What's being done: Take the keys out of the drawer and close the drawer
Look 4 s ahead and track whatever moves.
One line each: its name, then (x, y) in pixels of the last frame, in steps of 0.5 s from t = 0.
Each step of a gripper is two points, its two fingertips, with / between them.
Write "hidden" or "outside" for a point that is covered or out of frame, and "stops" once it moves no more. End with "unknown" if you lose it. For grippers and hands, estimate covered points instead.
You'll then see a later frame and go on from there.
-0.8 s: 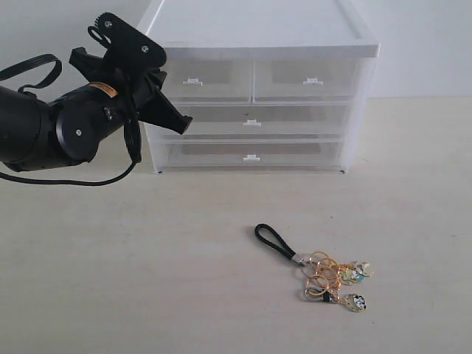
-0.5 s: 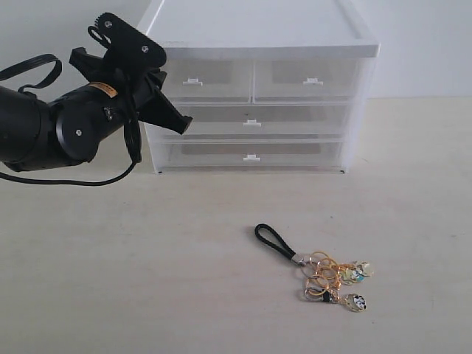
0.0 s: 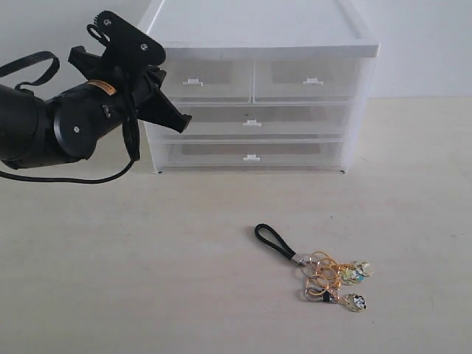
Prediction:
robot's left gripper: (158, 72)/(161, 73) outside outside outside outside outside stops

